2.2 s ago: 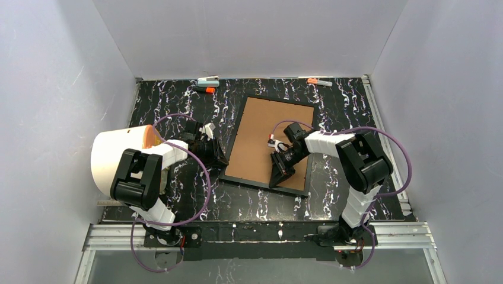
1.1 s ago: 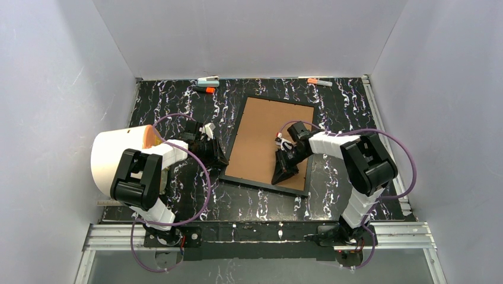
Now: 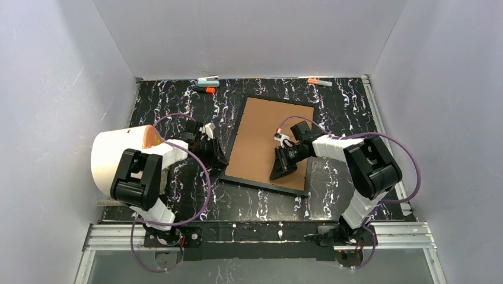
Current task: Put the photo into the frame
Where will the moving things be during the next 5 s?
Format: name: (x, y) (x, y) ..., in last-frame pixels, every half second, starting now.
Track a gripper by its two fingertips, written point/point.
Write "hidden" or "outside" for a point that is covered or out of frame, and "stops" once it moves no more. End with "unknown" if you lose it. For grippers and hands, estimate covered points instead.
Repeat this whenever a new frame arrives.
robot's left gripper: (223, 164)/(227, 163) (223, 164)/(227, 163) (223, 164)/(227, 163) (223, 164)/(227, 163) (223, 164)/(227, 163) (225, 164)/(229, 162) (225, 163)/(229, 161) (225, 163)/(230, 161) (231, 175)/(234, 174) (217, 173)/(225, 169) (210, 176)/(219, 171)
robot's right gripper: (270, 178)/(271, 178) (270, 182)/(270, 182) (270, 182)/(270, 182) (271, 183)/(271, 183) (271, 182)/(271, 182) (276, 179)/(276, 179) (281, 156)/(283, 156) (285, 139)/(295, 141) (246, 127)/(258, 128) (230, 140)/(244, 138) (237, 146)/(241, 145)

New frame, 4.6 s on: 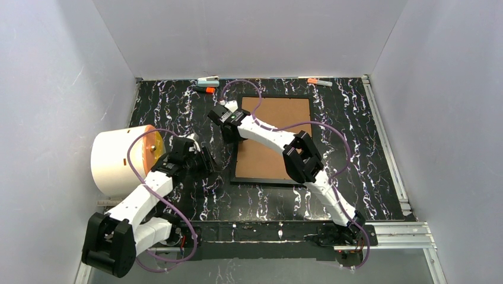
black picture frame with sunflower photo: (274, 138) (281, 143) (285, 147) (286, 148) (286, 148) (282, 147) (279, 146) (271, 141) (258, 133) (249, 129) (252, 131)
robot's left gripper: (212, 174)/(221, 170) (211, 176)/(221, 171) (218, 175)/(230, 169) (220, 176)/(233, 169) (224, 176)/(237, 168) (235, 174)/(245, 165) (244, 165)/(246, 162) (241, 145)/(245, 142) (226, 118)/(231, 118) (223, 115)/(229, 116) (229, 116)/(235, 117)
robot's right gripper: (232, 142)/(242, 139) (242, 151)/(246, 150) (248, 159)/(253, 158) (248, 159)/(253, 158) (249, 158)/(252, 158) (243, 152)/(246, 152) (239, 150)/(242, 150) (244, 113)/(262, 118) (256, 91)/(274, 100) (244, 84)/(262, 96) (240, 85)/(257, 96)

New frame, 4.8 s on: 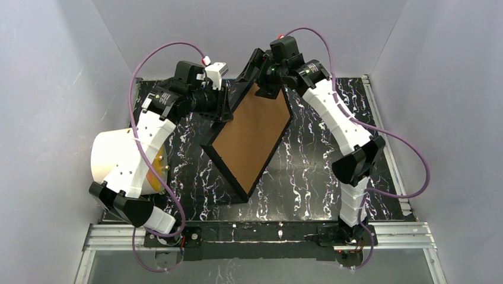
black picture frame with sunflower photo: (251, 129) (255, 133) (270, 134) (285, 135) (280, 140) (264, 149) (255, 155) (254, 156) (254, 157) (254, 157) (258, 153)
robot's left gripper: (227, 116)/(233, 117) (234, 115)/(241, 118) (242, 111)/(257, 121) (239, 116)/(258, 119) (227, 131)/(248, 130) (213, 120)/(234, 118) (216, 110)/(236, 109) (217, 105)/(236, 106) (220, 109)/(237, 110) (223, 112)/(239, 113) (225, 115)/(234, 115)
robot's right gripper: (237, 81)/(255, 93) (248, 89)/(263, 98) (270, 98)/(279, 104) (285, 117)/(295, 123) (297, 124)/(303, 126) (280, 145)/(284, 147) (280, 143)/(287, 146) (292, 135)/(307, 143) (281, 174)/(298, 182) (278, 204)/(298, 209) (290, 179)/(308, 188)

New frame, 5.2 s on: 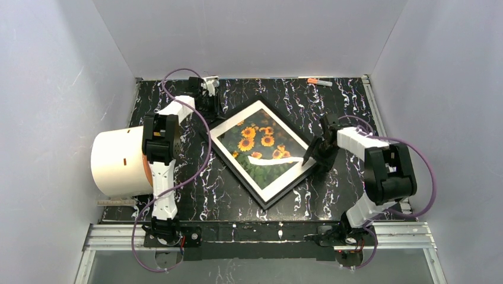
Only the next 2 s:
robot's left gripper: (222, 119)/(226, 119) (214, 143)/(218, 142) (207, 150)/(220, 148) (191, 117)/(214, 111) (162, 111)/(188, 103)
robot's right gripper: (303, 165)/(315, 172) (315, 129)/(319, 132) (307, 120)/(318, 127) (330, 104)/(344, 116) (364, 106)/(381, 125)

